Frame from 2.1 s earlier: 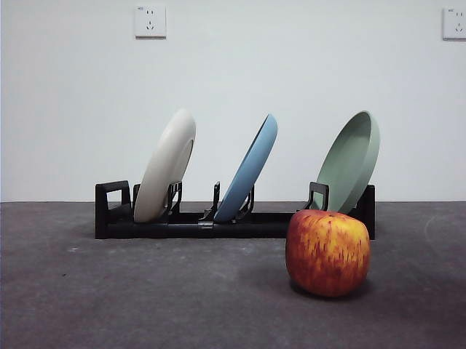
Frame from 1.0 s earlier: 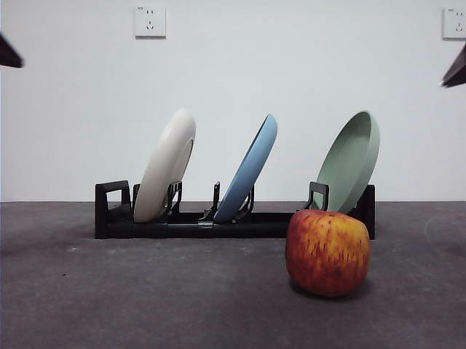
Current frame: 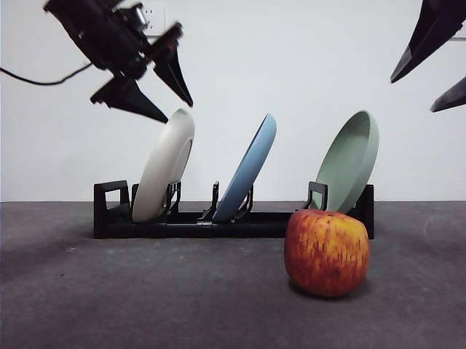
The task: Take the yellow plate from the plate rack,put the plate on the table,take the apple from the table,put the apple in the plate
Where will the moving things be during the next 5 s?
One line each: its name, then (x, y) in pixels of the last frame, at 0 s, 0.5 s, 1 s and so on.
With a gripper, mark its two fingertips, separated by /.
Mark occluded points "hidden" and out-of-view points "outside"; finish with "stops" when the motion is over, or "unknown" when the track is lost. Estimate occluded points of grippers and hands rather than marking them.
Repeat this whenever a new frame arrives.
cream plate: (165, 167) (163, 140) (140, 76) (105, 65) (149, 234) (147, 262) stops
red and yellow apple: (328, 253) (328, 253) (328, 253) (328, 253) (328, 253) (328, 253) (328, 253) (335, 252) (265, 211) (162, 157) (156, 232)
left gripper: (167, 121)/(192, 105) (177, 91)/(188, 90) (180, 45)/(191, 47) outside (195, 229)/(203, 236) (191, 280)/(202, 294) outside outside outside outside outside
right gripper: (392, 82)/(431, 111) (392, 82)/(431, 111) (392, 82)/(431, 111) (392, 82)/(431, 111) (392, 82)/(431, 111) (361, 81)/(410, 112) (298, 145)/(366, 162) (289, 269)/(359, 253) (220, 236)/(286, 222) (118, 175)/(185, 170) (115, 256)/(178, 242)

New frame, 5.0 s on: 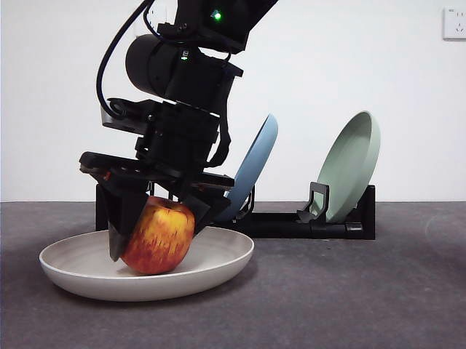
right gripper: (115, 260)/(178, 246) (100, 258)/(182, 248) (123, 149)/(196, 154) (161, 12)/(219, 41) outside outside outside outside outside outside outside

